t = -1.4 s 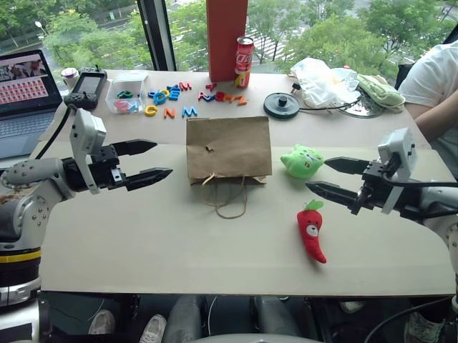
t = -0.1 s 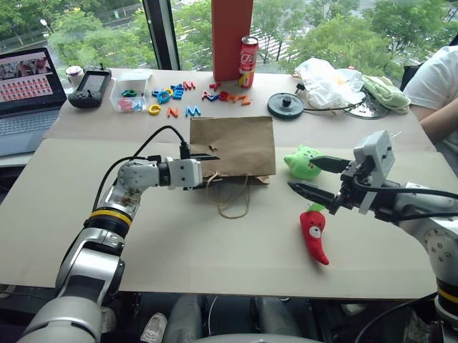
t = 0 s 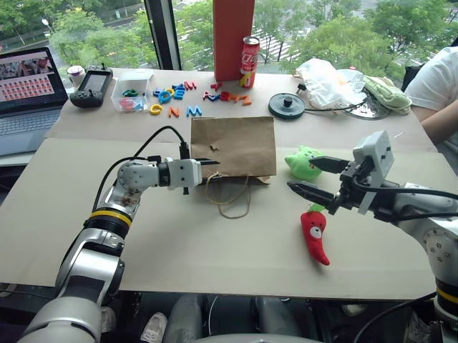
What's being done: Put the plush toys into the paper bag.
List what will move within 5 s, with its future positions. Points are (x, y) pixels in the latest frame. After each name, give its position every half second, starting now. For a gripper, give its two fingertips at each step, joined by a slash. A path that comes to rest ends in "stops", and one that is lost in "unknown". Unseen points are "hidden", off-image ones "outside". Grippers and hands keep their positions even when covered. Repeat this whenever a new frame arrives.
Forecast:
green plush toy: (306, 162) (305, 162) (304, 162) (304, 162) (302, 162) hidden (301, 162) (298, 162) (297, 161) (320, 140) (307, 142)
left gripper: (220, 162)/(217, 165) (221, 152)/(219, 155) (222, 141)/(221, 144) (226, 133)/(225, 136) (227, 125)/(226, 128) (225, 120)/(224, 123) (224, 117)/(223, 120) (224, 119)/(223, 121) (223, 126)/(222, 130) (225, 136)/(224, 140) (228, 136)/(227, 140)
right gripper: (308, 160)/(286, 183) (287, 161)/(272, 177) (265, 163)/(257, 170) (249, 172)/(247, 175) (244, 183)/(240, 186) (267, 160)/(258, 162) (322, 139)/(293, 139) (313, 154)/(294, 166) (305, 159)/(298, 165) (329, 139)/(323, 146) (318, 142)/(312, 147)

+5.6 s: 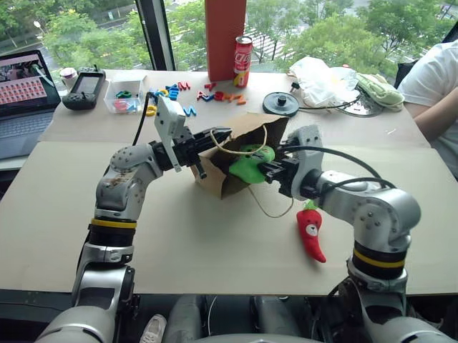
green plush toy: (253, 164) (259, 141) (254, 149) (250, 151) (252, 152) (253, 152) hidden hidden (249, 152) stops
red chili pepper plush toy: (311, 230) (312, 231) (314, 232) (311, 230) (313, 229) (297, 212) (250, 179) hidden (229, 168) stops
left gripper: (232, 130)/(231, 133) (235, 132)/(234, 135) (235, 133)/(235, 136) (235, 134)/(235, 137) (235, 135)/(235, 137) (236, 136)/(236, 139) stops
right gripper: (263, 163)/(257, 166) (268, 141)/(263, 146) (301, 152)/(284, 158) (321, 208)/(304, 223) (318, 233)/(308, 248) (298, 219)/(294, 225) (252, 182)/(248, 188) (237, 164)/(231, 171) (258, 173)/(246, 186) (259, 190)/(250, 202) (253, 198)/(249, 203)

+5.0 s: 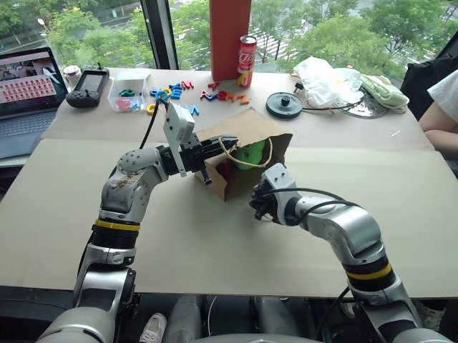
brown paper bag: (242, 152) (243, 149) (241, 147) (248, 142) (248, 146) (248, 147) (249, 146) (250, 146) (241, 145) (236, 141) (233, 140)
green plush toy: (249, 152) (249, 146) (248, 146) (248, 140) (250, 143) (250, 144) (250, 144) (251, 144) (241, 142) (235, 141) hidden
left gripper: (238, 138)/(238, 141) (243, 136)/(242, 139) (245, 135)/(244, 138) (233, 112)/(234, 115) (225, 124)/(231, 128) (206, 135)/(220, 143) (205, 154)/(221, 167) (212, 155)/(228, 170) (222, 158)/(241, 177) (224, 159)/(246, 178) (218, 157)/(241, 176)
right gripper: (253, 198)/(249, 203) (260, 177)/(258, 180) (263, 173)/(260, 176) (280, 126)/(277, 129) (267, 140)/(263, 143) (297, 120)/(273, 141) (283, 164)/(274, 171) (266, 154)/(262, 156) (251, 145)/(247, 148) (243, 143)/(240, 146) (234, 148)/(231, 151)

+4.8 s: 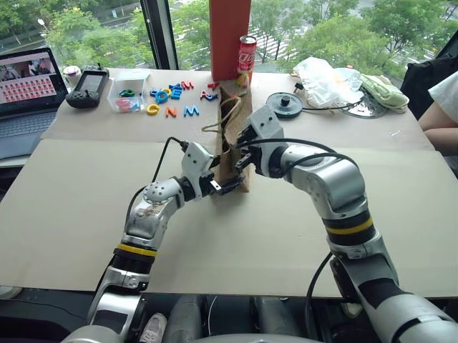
brown paper bag: (234, 139) (232, 143) (234, 143) (237, 143) (239, 142) (237, 164) (238, 184) (236, 197) (233, 199) (233, 192) (232, 192)
left gripper: (223, 158)/(245, 177) (211, 156)/(235, 174) (213, 156)/(231, 168) (215, 155)/(226, 162) (217, 154)/(223, 157) (211, 169)/(215, 173) (209, 184)/(213, 188) (206, 195)/(210, 199) (205, 198)/(209, 203) (203, 176)/(210, 212) (187, 159)/(187, 193)
right gripper: (238, 142)/(235, 145) (228, 156)/(225, 159) (240, 158)/(237, 161) (251, 160)/(249, 163) (263, 159)/(260, 161) (312, 149)/(311, 151) (324, 153)/(323, 155) (323, 161)/(321, 163) (318, 168)/(316, 170) (313, 172)/(311, 174) (308, 172)/(306, 174)

